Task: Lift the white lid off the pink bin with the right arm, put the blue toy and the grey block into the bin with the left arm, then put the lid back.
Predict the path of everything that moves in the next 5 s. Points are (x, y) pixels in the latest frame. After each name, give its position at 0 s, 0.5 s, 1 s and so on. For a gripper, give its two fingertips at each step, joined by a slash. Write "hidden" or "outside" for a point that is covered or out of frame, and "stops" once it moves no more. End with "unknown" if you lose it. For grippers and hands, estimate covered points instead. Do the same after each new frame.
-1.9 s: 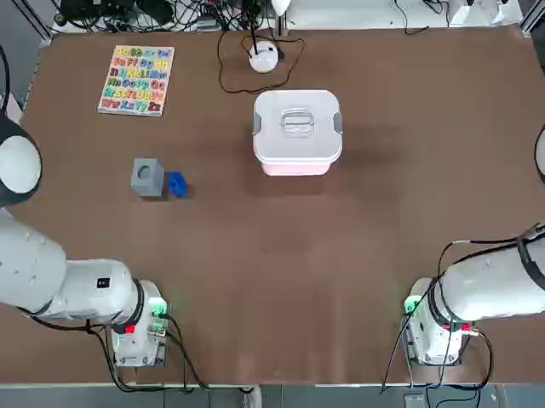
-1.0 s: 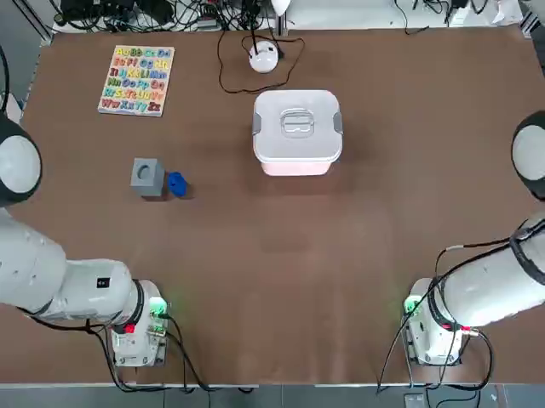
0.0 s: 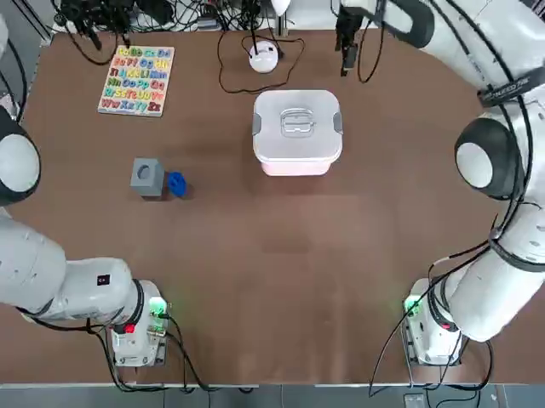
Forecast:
white lid: (297, 125) (297, 125) (297, 125) (297, 125) (297, 125) (297, 125) (300, 121) (304, 115) (342, 85) (387, 65) (393, 65)
blue toy: (176, 184) (176, 184) (176, 184) (176, 184) (176, 184) (176, 184) (173, 167) (167, 139) (190, 95) (242, 90) (270, 102)
left gripper: (99, 48)/(128, 45) (132, 111)/(159, 110) (154, 159)/(179, 158) (165, 172)/(189, 171) (163, 176)/(187, 175) (166, 180)/(183, 179) (164, 163)/(178, 161) (158, 132)/(173, 130) (182, 89)/(196, 85) (233, 83)/(249, 81) (261, 97)/(277, 94)
right gripper: (343, 76)/(337, 50) (324, 97)/(321, 73) (306, 115)/(305, 94) (299, 132)/(299, 115) (298, 129)/(298, 120) (297, 125)/(297, 121) (299, 119)/(299, 114) (304, 110)/(304, 105) (342, 78)/(342, 74) (387, 59)/(387, 54) (395, 57)/(394, 53)

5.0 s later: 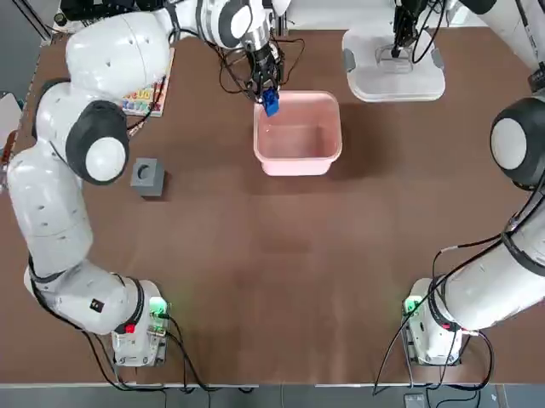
blue toy: (270, 102) (274, 117) (278, 131) (280, 137) stops
grey block: (147, 177) (147, 177) (147, 177) (147, 177) (147, 177) (147, 177) (147, 177) (147, 177) (146, 176) (157, 127) (198, 87)
left gripper: (261, 97)/(277, 94) (238, 92)/(257, 85) (214, 86)/(236, 76) (173, 97)/(198, 86) (140, 130)/(166, 121) (137, 161)/(161, 156) (140, 170)/(160, 166) (141, 176)/(159, 173) (139, 174)/(155, 171) (149, 118)/(166, 114) (190, 75)/(206, 68)

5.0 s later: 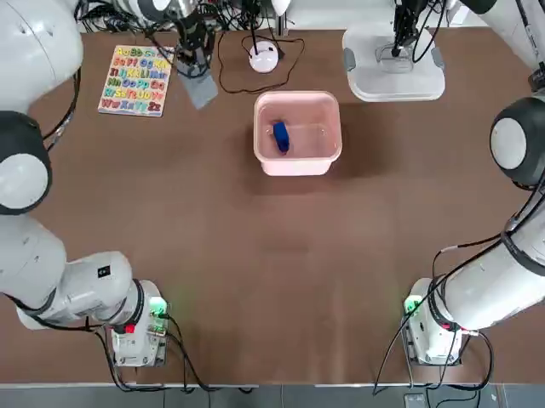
white lid: (393, 65) (394, 64) (394, 64) (390, 64) (362, 75) (334, 90) (317, 105) (305, 118) (299, 120) stops
blue toy: (280, 137) (280, 137) (283, 132) (295, 131) (298, 131) (298, 131) hidden hidden hidden hidden hidden
grey block: (198, 87) (251, 109) (277, 135) (281, 139) (282, 139) (282, 139) (282, 139) hidden hidden hidden hidden
left gripper: (190, 75)/(206, 68) (243, 97)/(258, 91) (270, 110)/(286, 104) (233, 72)/(255, 58) outside outside outside outside outside outside outside
right gripper: (395, 57)/(394, 53) (396, 56)/(395, 51) (396, 55)/(395, 51) (391, 57)/(390, 52) (363, 69)/(362, 64) (334, 85)/(334, 81) (317, 99)/(317, 95) (305, 114)/(305, 109) (299, 116)/(299, 112) stops

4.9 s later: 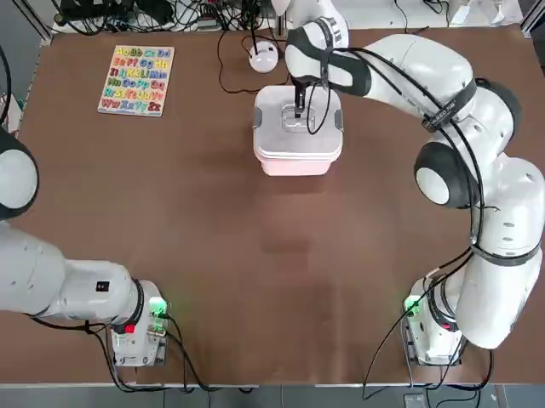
right gripper: (298, 117)/(298, 113) (296, 120)/(296, 116) (296, 123)/(296, 118) (298, 123)/(297, 117) (308, 113)/(303, 100) (318, 103)/(308, 83) (350, 85)/(333, 65) (413, 57)/(388, 43) (477, 28)/(443, 22) (498, 20)/(462, 16) (501, 22)/(465, 18)

